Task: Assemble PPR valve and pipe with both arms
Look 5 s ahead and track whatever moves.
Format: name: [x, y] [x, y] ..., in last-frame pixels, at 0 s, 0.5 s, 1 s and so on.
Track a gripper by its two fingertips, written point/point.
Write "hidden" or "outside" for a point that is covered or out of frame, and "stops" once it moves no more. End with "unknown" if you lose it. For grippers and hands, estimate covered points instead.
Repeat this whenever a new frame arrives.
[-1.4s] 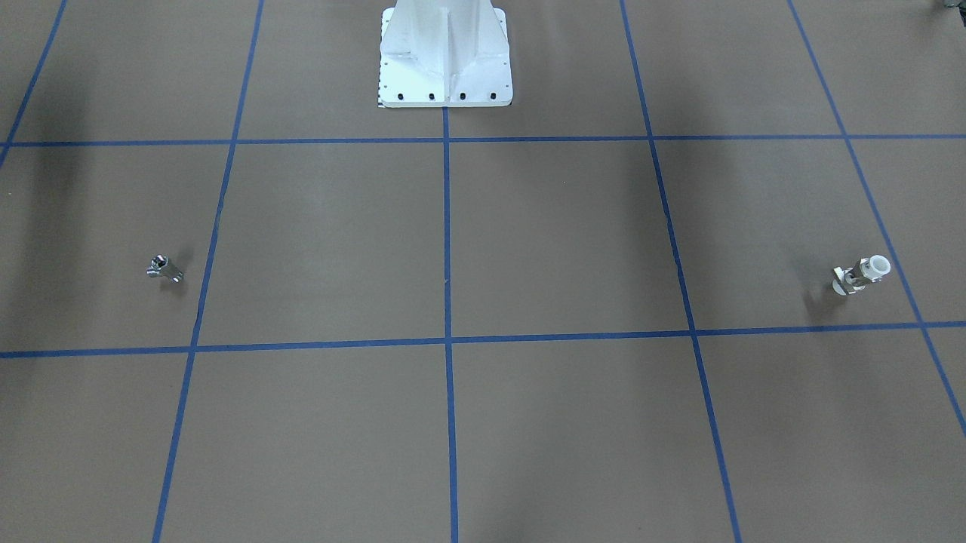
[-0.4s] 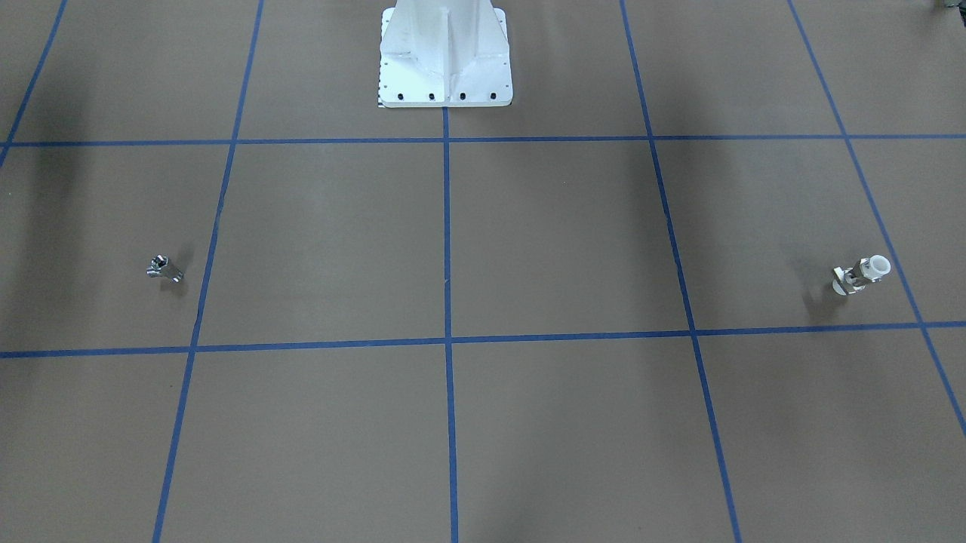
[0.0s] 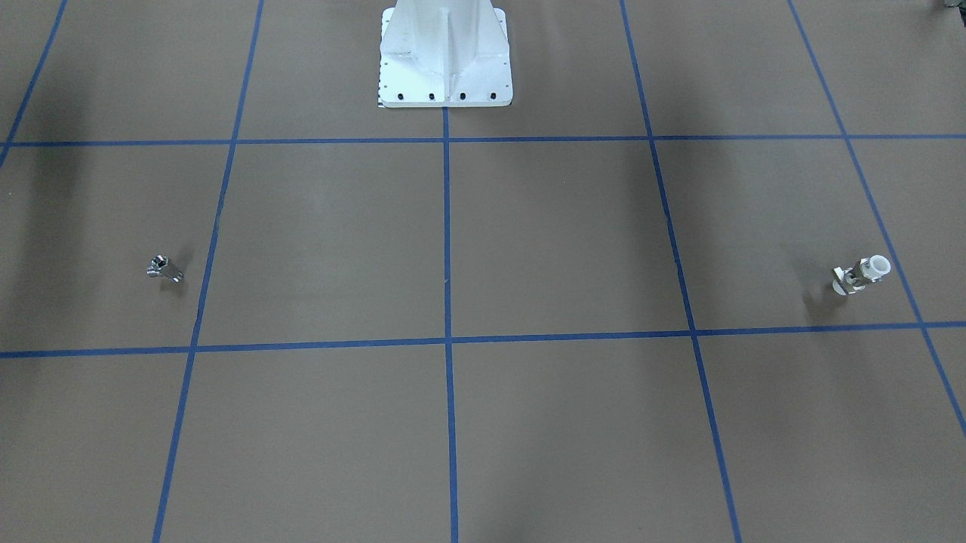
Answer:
white PPR valve: [860, 276] [860, 276] [860, 276] [860, 276] [860, 276] [860, 276] [855, 277] [850, 277] [767, 275] [588, 268] [502, 271]
robot's left gripper: outside outside outside/[937, 214] [951, 245]/[896, 243] [915, 253]/[860, 250] [900, 262]/[854, 259] [891, 271]/[856, 269] [880, 272]/[859, 271] [838, 271]/[815, 272] [620, 252]/[598, 255] [484, 265]/[462, 270]

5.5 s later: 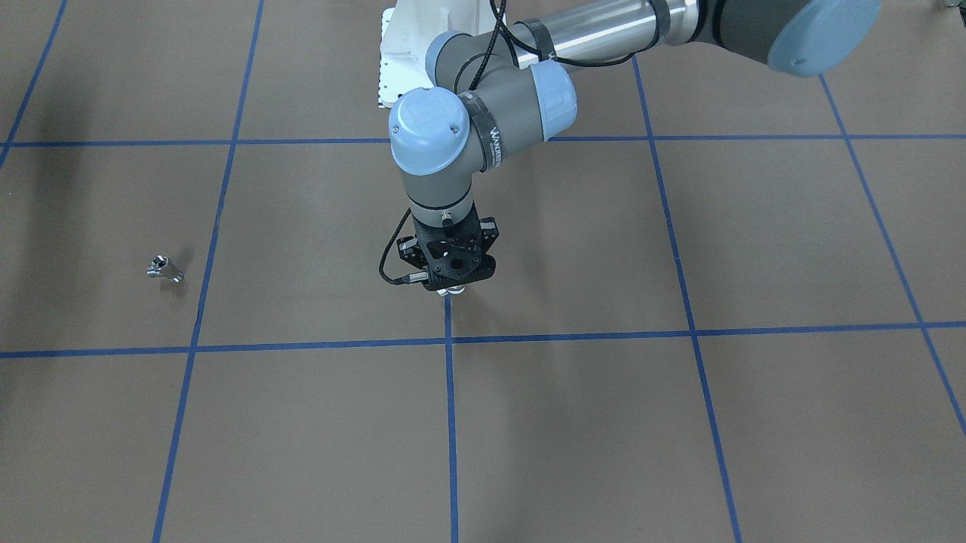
robot's left gripper: [466, 265]/[444, 270] [460, 264]/[439, 269] [459, 263]/[438, 267] [459, 262]/[437, 266] [455, 261]/[434, 266] [455, 261]/[434, 266] [461, 260]/[431, 267] [477, 251]/[422, 263] [580, 217]/[525, 220] [692, 201]/[635, 201] [710, 197]/[653, 198]
robot's right gripper: outside outside outside outside outside outside outside outside [24, 209]/outside [158, 227]/[105, 228] [182, 240]/[131, 238]

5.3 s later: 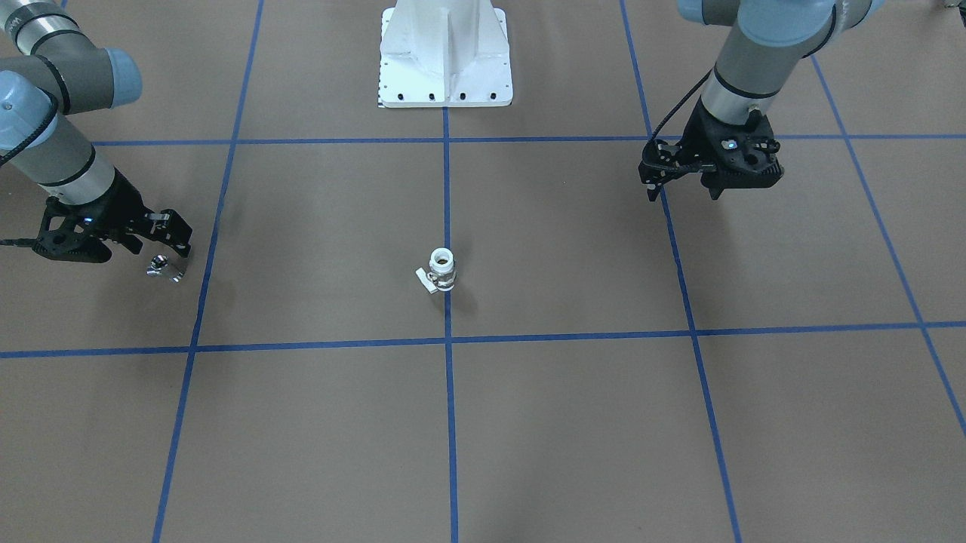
small metal pipe fitting: [163, 268] [163, 268] [163, 268] [163, 268] [166, 272] [169, 275] [202, 273] [279, 260] [357, 248] [415, 241] [435, 243]
robot's left gripper: [710, 197]/[653, 197] [710, 195]/[653, 195] [710, 194]/[653, 195] [710, 194]/[653, 195] [710, 195]/[653, 195] [710, 195]/[653, 195] [727, 196]/[669, 196] [809, 204]/[748, 197] [875, 224]/[814, 211] [901, 242]/[843, 227] [900, 242]/[843, 226]
robot's right gripper: [184, 253]/[136, 250] [183, 258]/[141, 254] [186, 262]/[147, 259] [186, 265]/[148, 262] [179, 267]/[147, 264] [167, 269]/[150, 268] [201, 280]/[183, 278] [291, 263]/[274, 260] [380, 239]/[363, 234] [424, 238]/[407, 232] [444, 241]/[427, 235]

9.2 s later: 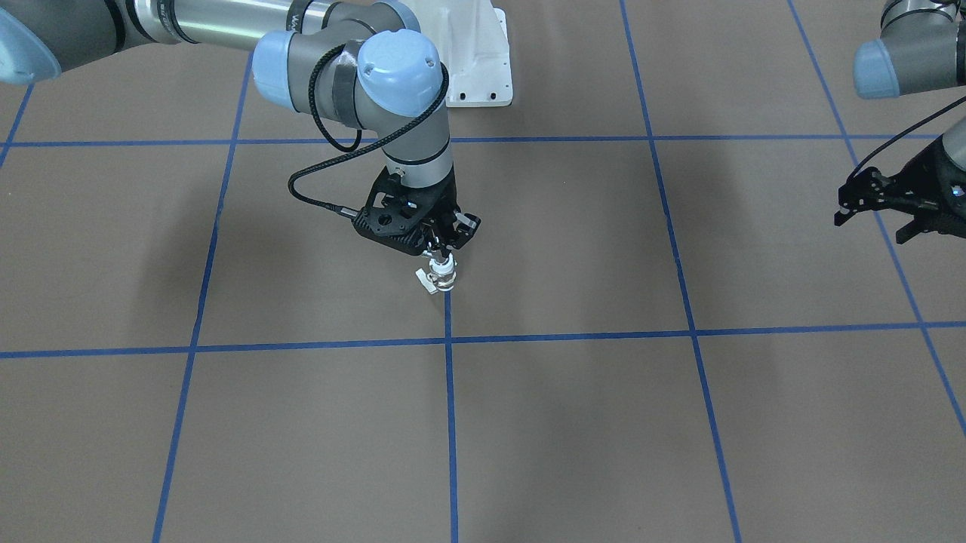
robot's left gripper: [896, 238]/[838, 222] [896, 238]/[838, 221] [895, 238]/[838, 221] [895, 237]/[838, 220] [903, 233]/[844, 216] [954, 214]/[893, 200] outside/[938, 184] outside outside outside outside
robot's right gripper: [444, 254]/[428, 248] [446, 253]/[430, 247] [450, 256]/[423, 246] [458, 257]/[414, 241] [410, 242]/[358, 225] [221, 232]/[161, 221] [12, 220]/outside outside outside outside outside

